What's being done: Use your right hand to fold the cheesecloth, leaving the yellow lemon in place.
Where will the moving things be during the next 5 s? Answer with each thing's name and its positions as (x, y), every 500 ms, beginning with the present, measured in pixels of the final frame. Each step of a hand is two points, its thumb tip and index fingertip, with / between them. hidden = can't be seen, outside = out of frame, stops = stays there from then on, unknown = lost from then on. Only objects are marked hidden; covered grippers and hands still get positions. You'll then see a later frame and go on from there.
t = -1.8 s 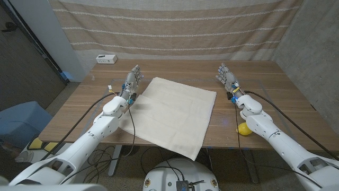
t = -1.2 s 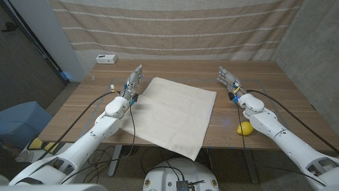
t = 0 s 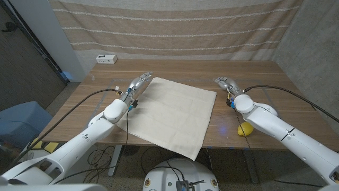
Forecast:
left robot hand: (150, 76)/(152, 72) (154, 79)/(157, 77) (157, 82)/(162, 81) (156, 85)/(162, 86) (156, 88)/(161, 90) (156, 89)/(161, 91) (158, 90)/(163, 92) (160, 92)/(165, 93) (163, 92)/(168, 92) (164, 92)/(171, 93) (163, 94)/(169, 95)
right robot hand: (216, 81)/(213, 79) (213, 86)/(216, 83) (209, 91)/(217, 86) (207, 93)/(215, 86) (208, 95)/(215, 88) (209, 96)/(215, 91) (208, 96)/(213, 91) (207, 94)/(210, 90) (205, 85)/(208, 82) (198, 76)/(201, 73) (187, 70)/(190, 66)

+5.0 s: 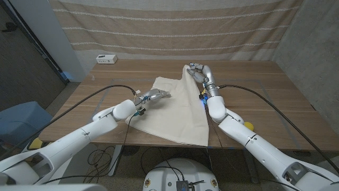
cream cheesecloth: (173, 108) (170, 107) (167, 106) (163, 106) (160, 105) (160, 106) (158, 107) (158, 107) (160, 105) (164, 104) (167, 103)
left robot hand: (163, 94)/(169, 95) (162, 95)/(168, 95) (161, 95)/(167, 95) (160, 95)/(166, 94) (159, 95)/(164, 94) (158, 95)/(163, 94) (153, 83)/(152, 82) (147, 74)/(146, 72) (145, 72)/(145, 70) stops
right robot hand: (187, 70)/(190, 66) (177, 66)/(181, 63) (169, 64)/(172, 61) (160, 62)/(164, 59) (153, 65)/(156, 62) (156, 73)/(159, 71) (160, 77)/(162, 74) (158, 75)/(159, 74) (164, 78)/(165, 76) (173, 82)/(173, 79) (178, 85)/(179, 82)

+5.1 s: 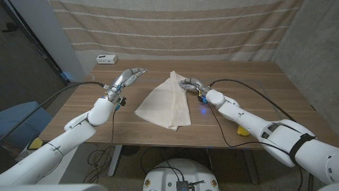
cream cheesecloth: (167, 103) (174, 101) stops
left robot hand: (145, 72)/(147, 70) (148, 75)/(151, 74) (149, 80)/(153, 78) (150, 80)/(155, 79) (152, 79)/(156, 78) (153, 77)/(158, 77) (153, 75)/(157, 74) (152, 73)/(157, 73) stops
right robot hand: (179, 85)/(180, 82) (188, 86)/(190, 82) (177, 76)/(177, 72) (168, 68)/(170, 63) (169, 69)/(173, 64) (174, 80)/(180, 74) (176, 90)/(182, 84) (177, 99)/(184, 94) (180, 105)/(187, 100) (182, 110)/(190, 105) (183, 112)/(192, 107)

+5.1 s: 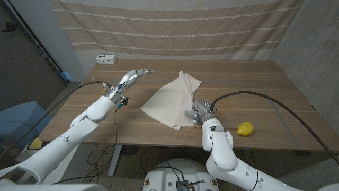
right robot hand: (184, 112)/(192, 108) (186, 110)/(194, 105) (187, 111)/(195, 106) (188, 109)/(195, 105) (189, 108)/(194, 103) (188, 108)/(193, 103) (187, 109)/(193, 103) (188, 110)/(194, 106) (186, 111)/(193, 107) stops

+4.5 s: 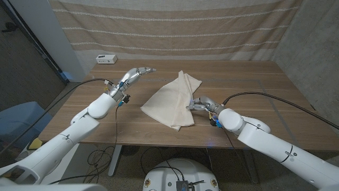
right robot hand: (186, 108)/(191, 103) (185, 109)/(190, 104) (184, 111)/(189, 105) (187, 111)/(192, 105) (193, 109)/(197, 103) (192, 105)/(196, 100) (187, 95)/(190, 91) (180, 90)/(183, 86) (172, 92)/(174, 88) (164, 97)/(166, 93) (158, 99)/(161, 96)

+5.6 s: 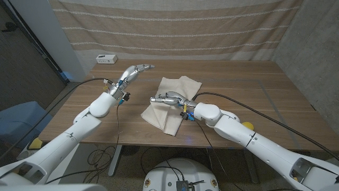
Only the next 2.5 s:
left robot hand: (150, 67)/(155, 66) (150, 67)/(154, 66) (150, 67)/(154, 66) (149, 66)/(153, 65) (146, 66)/(149, 61) (141, 65)/(142, 60)
right robot hand: (150, 100)/(155, 98) (152, 98)/(153, 94) (153, 96)/(151, 91) (160, 88)/(157, 82) (172, 78)/(169, 73) (184, 70)/(182, 65)

